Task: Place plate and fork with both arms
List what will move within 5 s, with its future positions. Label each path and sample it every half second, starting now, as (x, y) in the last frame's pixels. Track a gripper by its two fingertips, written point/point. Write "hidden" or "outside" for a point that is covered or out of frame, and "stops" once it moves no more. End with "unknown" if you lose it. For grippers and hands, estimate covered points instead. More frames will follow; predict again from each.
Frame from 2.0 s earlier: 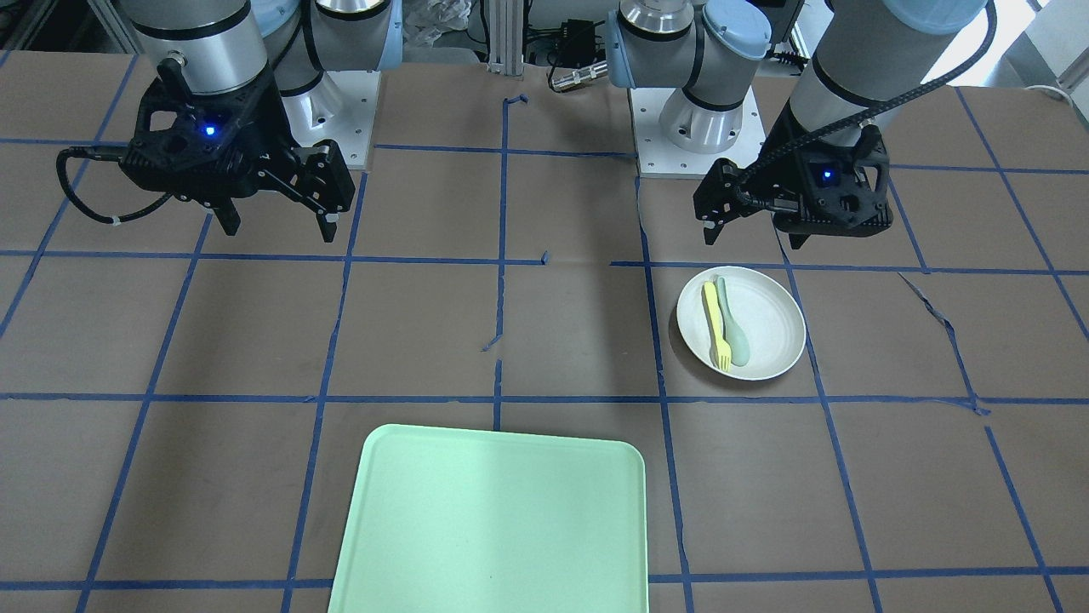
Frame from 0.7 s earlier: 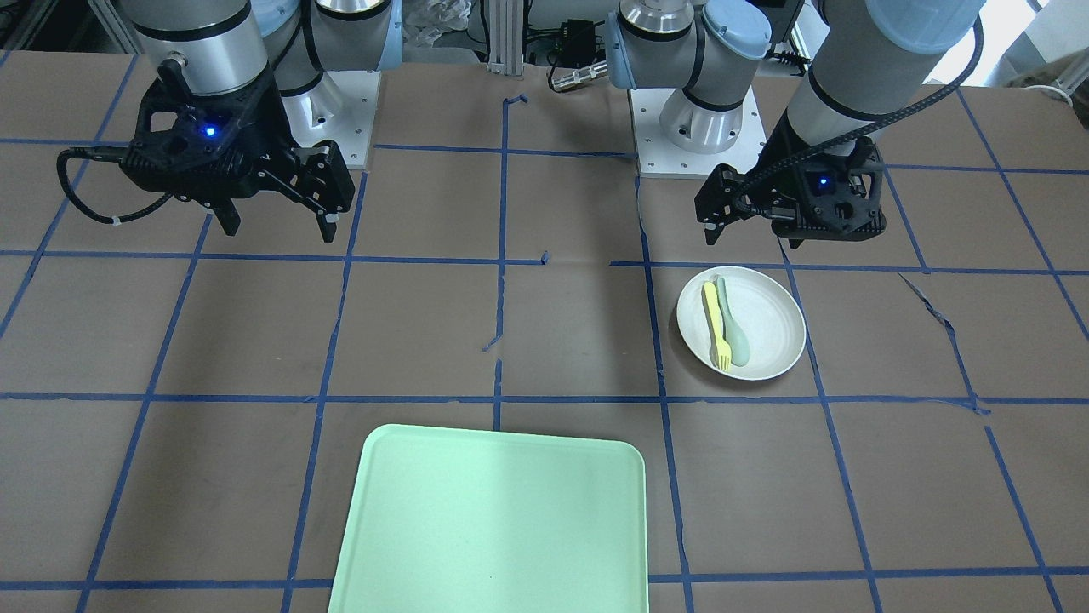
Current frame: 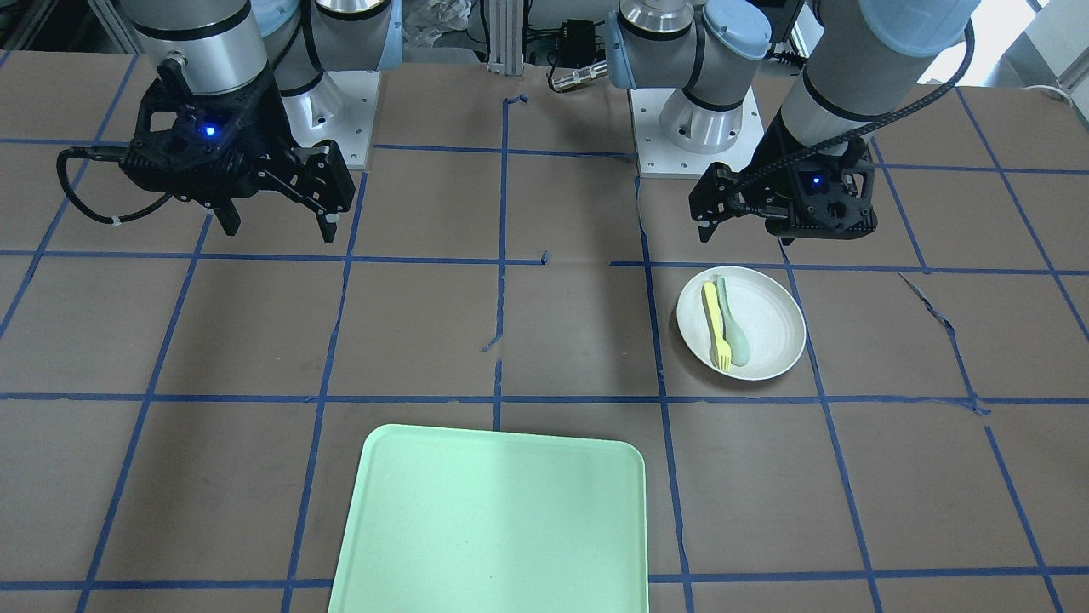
white round plate: (740, 322) (740, 322) (740, 322) (740, 322) (740, 322) (740, 322) (740, 322) (743, 328) (750, 343) (756, 357) (744, 384)
yellow plastic fork: (716, 325) (716, 325) (716, 325) (716, 325) (716, 325) (716, 325) (716, 325) (719, 332) (726, 349) (732, 365) (717, 392)
pale green spoon: (732, 324) (732, 324) (732, 324) (732, 324) (732, 324) (732, 324) (732, 324) (735, 330) (741, 344) (748, 359) (736, 385)
robot's left gripper: (778, 241)/(704, 239) (793, 247)/(720, 246) (874, 263)/(810, 266) (868, 290)/(813, 289) (844, 310)/(796, 307) (819, 316)/(780, 314) (800, 317)/(771, 316) (781, 319)/(768, 319) (783, 324)/(779, 324) (805, 339)/(803, 339) (809, 362)/(807, 362)

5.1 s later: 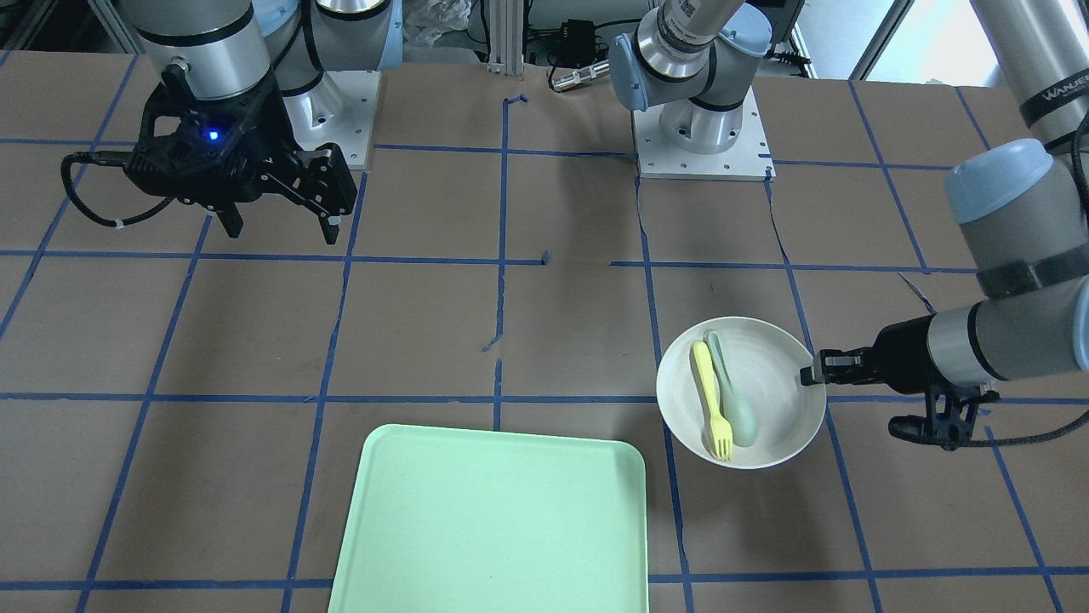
white round plate: (740, 392) (658, 449) (576, 506) (532, 521) (503, 518) (493, 517) stops
yellow plastic fork: (711, 400) (629, 454) (548, 507) (505, 520) (479, 517) (470, 515) stops
pale green spoon: (732, 393) (651, 448) (569, 502) (527, 516) (500, 513) (490, 511) stops
robot's left gripper: (803, 380)/(800, 380) (726, 462)/(723, 462) (645, 520)/(641, 519) (597, 535)/(594, 534) (572, 527)/(569, 525) (563, 521)/(558, 519) (575, 525)/(550, 515) (643, 500)/(578, 484) (735, 431)/(663, 424) (780, 335)/(703, 328) (806, 280)/(726, 275)

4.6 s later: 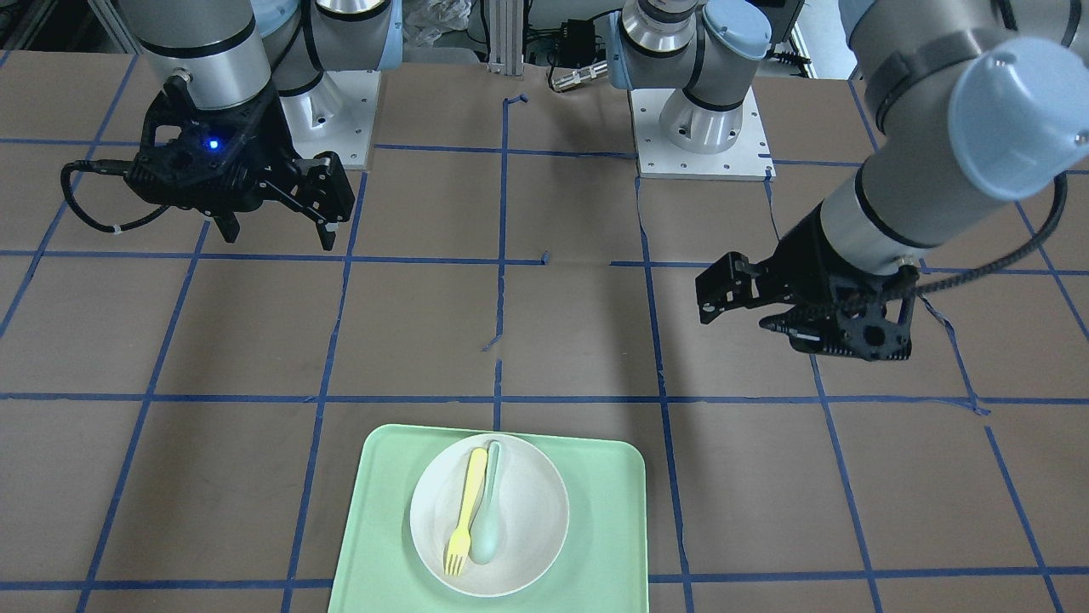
robot's left gripper: (782, 323)/(705, 316) (810, 277)/(730, 273) (811, 262)/(731, 259) (806, 251)/(726, 248) (799, 254)/(721, 251) (797, 262)/(720, 259) (796, 264)/(719, 261) (792, 260)/(717, 258) (788, 259)/(713, 256) stops
robot's right gripper: (328, 245)/(239, 237) (327, 242)/(238, 235) (325, 240)/(236, 234) (316, 278)/(222, 271) (368, 418)/(278, 416) (444, 485)/(375, 485) (477, 502)/(424, 498) (476, 496)/(432, 490) (481, 497)/(442, 488) stops

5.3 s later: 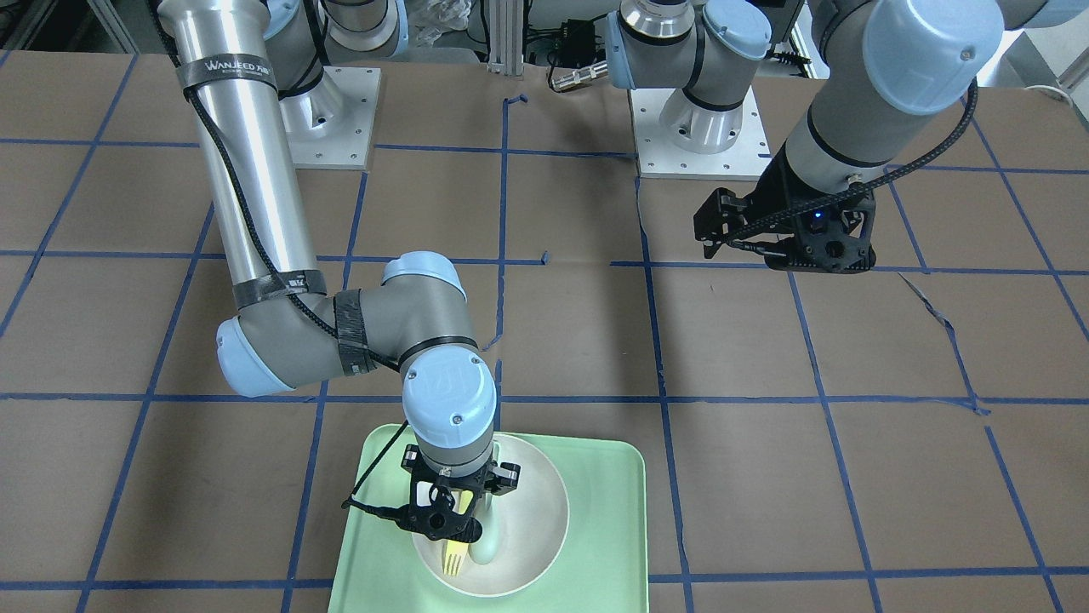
yellow plastic fork: (466, 511) (465, 511) (464, 512) (462, 515) (442, 516) (410, 515) (385, 512) (382, 503) stops
robot's right gripper: (479, 489)/(447, 483) (480, 488)/(454, 483) (477, 487)/(458, 484) (474, 485)/(459, 483) (462, 488)/(447, 485) (399, 501)/(384, 498) (402, 484)/(388, 482) (405, 475)/(374, 471) (381, 409)/(305, 400) (340, 283)/(250, 280) (327, 248)/(235, 245)

